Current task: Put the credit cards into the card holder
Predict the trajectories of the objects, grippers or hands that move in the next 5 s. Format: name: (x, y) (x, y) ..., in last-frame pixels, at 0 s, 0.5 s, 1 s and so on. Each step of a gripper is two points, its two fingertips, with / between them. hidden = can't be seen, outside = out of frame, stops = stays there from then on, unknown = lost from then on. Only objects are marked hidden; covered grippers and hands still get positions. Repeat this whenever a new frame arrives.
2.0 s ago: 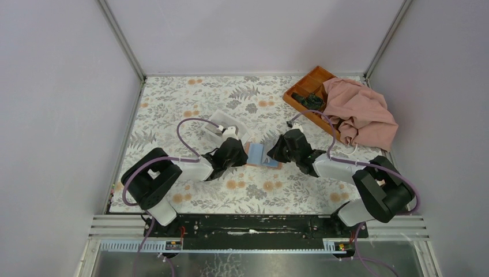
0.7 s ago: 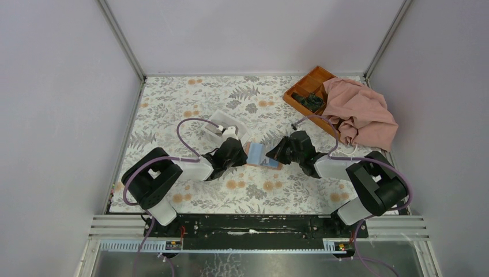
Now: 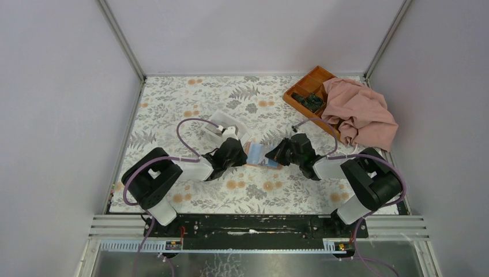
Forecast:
brown card holder with blue sleeves: (264, 156) (264, 156) (264, 156) (265, 156) (266, 157) (269, 158) (270, 158) (270, 158) (271, 159) stops
robot's left gripper: (245, 156)/(246, 156) (245, 156)/(246, 156) (245, 156)/(246, 156) (246, 157)/(246, 157) (248, 161)/(249, 161) (251, 166)/(251, 166) (253, 167)/(253, 167) (253, 167)/(253, 167) (252, 167)/(253, 167) (242, 163)/(245, 163) (213, 152)/(231, 147)
robot's right gripper: (266, 155)/(266, 155) (267, 156)/(267, 156) (266, 156)/(266, 156) (261, 156)/(262, 156) (259, 156)/(266, 158) (260, 156)/(270, 157) (255, 157)/(269, 157) (254, 157)/(269, 155) (254, 157)/(269, 155) (258, 158)/(274, 155) (244, 136)/(258, 131)

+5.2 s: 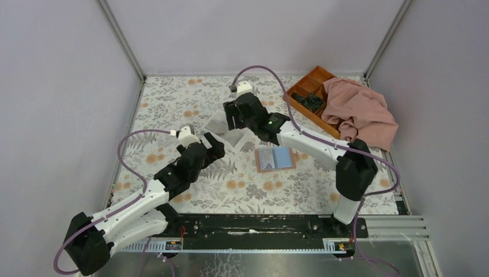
silver credit card with black stripe: (223, 127) (223, 127) (223, 127) (223, 127) (223, 127) (223, 127) (223, 127) (223, 127) (223, 127) (225, 128) (235, 132)
robot's left gripper: (205, 151)/(222, 144) (196, 148)/(209, 139) (196, 148)/(208, 139) (200, 148)/(210, 139) (201, 150)/(209, 140) (204, 147)/(210, 138) (204, 145)/(211, 136) (204, 144)/(210, 136) (204, 144)/(210, 136) (202, 143)/(209, 134) (200, 141)/(208, 130)
robot's right gripper: (228, 119)/(242, 114) (215, 127)/(226, 120) (211, 122)/(221, 116) (214, 119)/(222, 115) (213, 121)/(220, 118) (214, 122)/(217, 120) (216, 123)/(219, 122) (215, 124)/(218, 123) (218, 123)/(218, 122) (225, 121)/(225, 121) (236, 124)/(236, 124)

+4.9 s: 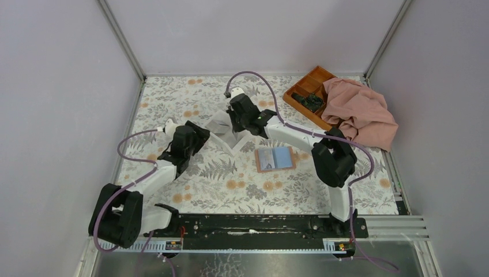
silver credit card with black stripe: (233, 132) (245, 132) (263, 159) (265, 171) (266, 175) (268, 174) (270, 162) (269, 156) stops
robot's left gripper: (200, 141)/(208, 130) (212, 141)/(221, 133) (248, 150)/(256, 151) (258, 160)/(261, 164) (262, 171)/(263, 173) (265, 172)/(265, 172) (265, 160)/(265, 160) (265, 154)/(265, 154) stops
robot's right gripper: (234, 124)/(234, 124) (247, 127)/(247, 127) (266, 151)/(266, 151) (268, 163)/(268, 163) (267, 163)/(267, 163) (268, 160)/(272, 160) (277, 154)/(283, 153) (286, 153)/(286, 153) (291, 156)/(291, 156) stops

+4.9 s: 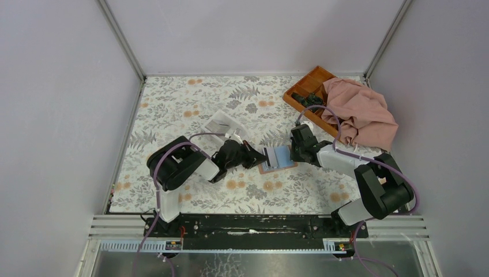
robot's left gripper: (267, 157)/(267, 157) (268, 157)/(268, 157) (270, 158)/(270, 158) (270, 158)/(270, 158) (271, 160)/(271, 160) (270, 162)/(270, 162) (271, 160)/(271, 160) (270, 157)/(270, 157) (274, 156)/(274, 156) stops

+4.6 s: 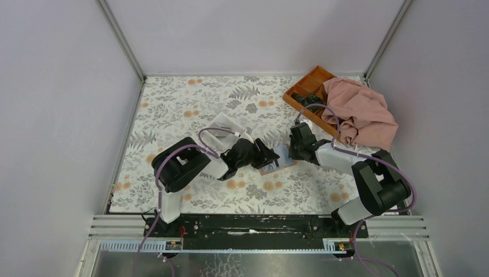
robot's left gripper: (272, 158)/(277, 154) (267, 158)/(274, 154) (268, 155)/(268, 155) (267, 158)/(267, 158) (271, 157)/(271, 157) (272, 157)/(272, 157) (272, 157)/(272, 157) (267, 152)/(268, 152) (258, 161)/(259, 161) stops

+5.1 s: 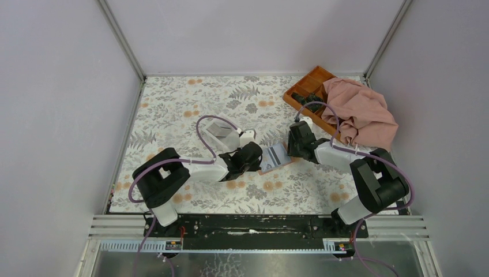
robot's left gripper: (258, 162)/(258, 162) (257, 162)/(258, 162) (247, 164)/(251, 164) (253, 162)/(254, 162) (257, 160)/(259, 160) (259, 160)/(260, 160) (259, 160)/(261, 160) (252, 166)/(254, 166) (253, 155)/(256, 155) (253, 149)/(255, 149) (255, 146)/(257, 146)
robot's right gripper: (290, 151)/(297, 151) (289, 148)/(294, 149) (292, 147)/(292, 147) (292, 145)/(293, 145) (292, 142)/(292, 142) (273, 145)/(274, 145) (264, 152)/(265, 152) (263, 158)/(264, 158) (257, 160)/(264, 159) stops

